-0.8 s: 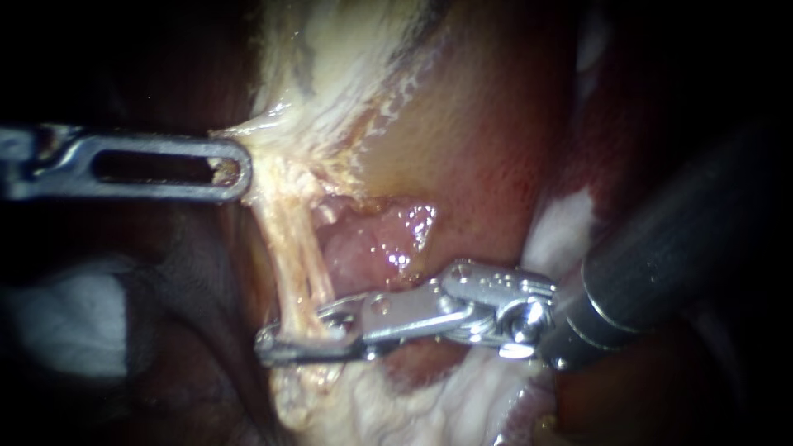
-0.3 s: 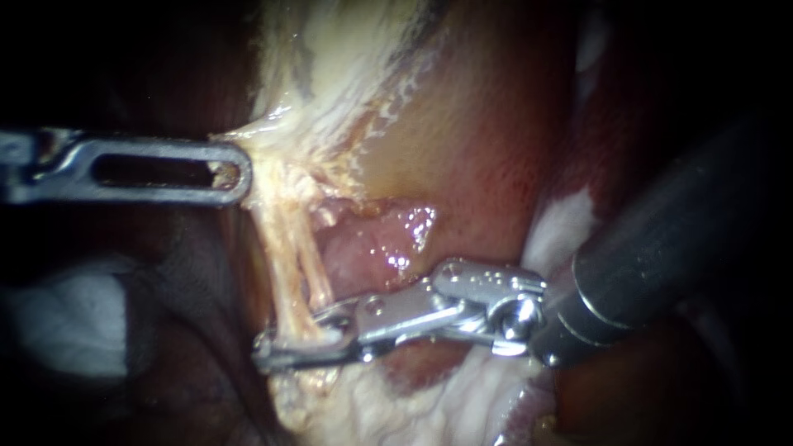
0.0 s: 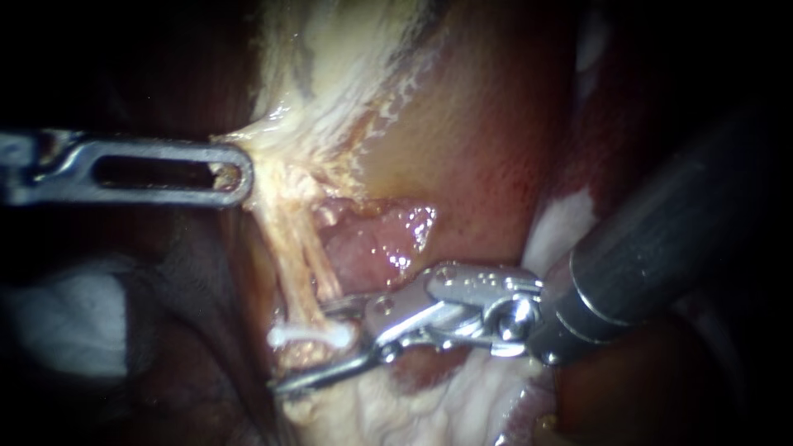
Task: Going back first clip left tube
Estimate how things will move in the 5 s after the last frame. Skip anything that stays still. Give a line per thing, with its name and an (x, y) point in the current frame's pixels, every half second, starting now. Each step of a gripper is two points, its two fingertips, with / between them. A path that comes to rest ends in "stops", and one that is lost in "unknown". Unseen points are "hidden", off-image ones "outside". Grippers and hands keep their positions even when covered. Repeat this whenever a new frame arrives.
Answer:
white surgical clip: (310, 334) (318, 329) (328, 336) (320, 345) (313, 335) (309, 326) (306, 336) (306, 342) (313, 344) (339, 349) (361, 352)
pale gallbladder with tubes: (322, 131) (324, 133) (327, 135) (326, 136) (325, 135) (323, 134) (323, 136) (324, 137) (330, 138) (353, 141) (378, 144)
left gripper: (252, 177)/(245, 168) (253, 180)/(246, 171) (255, 182)/(248, 172) (253, 181)/(247, 171) (253, 181)/(247, 172) (252, 182)/(246, 172) (251, 182)/(245, 172) (253, 183)/(246, 173) (262, 188)/(255, 178) (307, 201)/(300, 192) (364, 209)/(357, 202)
right gripper: (280, 317)/(274, 390) (292, 307)/(291, 389) (330, 300)/(317, 388) (320, 306)/(301, 401) (309, 301)/(291, 396) (308, 297)/(297, 389) (342, 305)/(351, 394) (410, 276)/(426, 368) (486, 233)/(501, 331) (496, 232)/(512, 334) (497, 233)/(513, 334)

